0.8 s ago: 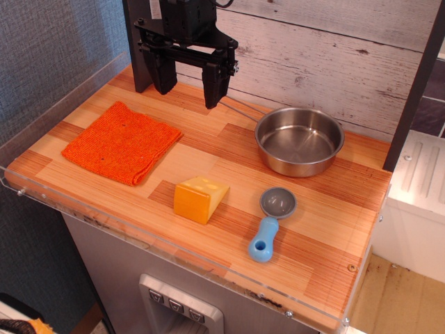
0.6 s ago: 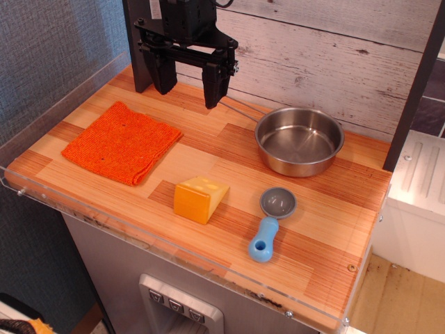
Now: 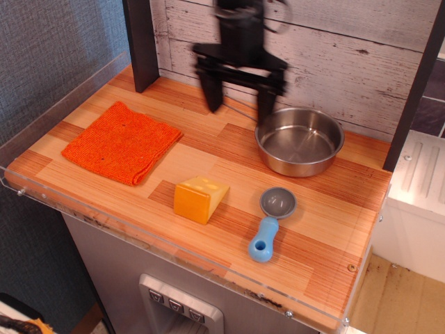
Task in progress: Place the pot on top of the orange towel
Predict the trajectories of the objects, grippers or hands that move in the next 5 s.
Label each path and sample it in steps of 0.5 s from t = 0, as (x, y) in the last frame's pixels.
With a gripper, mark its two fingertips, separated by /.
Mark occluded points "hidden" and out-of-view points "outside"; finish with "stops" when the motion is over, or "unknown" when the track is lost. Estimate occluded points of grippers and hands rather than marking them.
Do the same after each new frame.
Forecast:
steel pot with wire handle: (298, 141) (298, 141) (298, 141) (273, 127) (233, 105) (193, 83) (159, 80) (133, 107) (117, 124) (108, 125) (102, 129)
black robot gripper: (214, 111)/(262, 125) (277, 133)/(323, 151) (292, 156)/(328, 176) (278, 152)/(306, 169) (244, 129)/(265, 141) (211, 106)/(224, 113) (181, 103)/(190, 108) (158, 130)/(167, 135) (141, 147)/(150, 151) (132, 148)/(140, 152) (125, 147)/(133, 151)

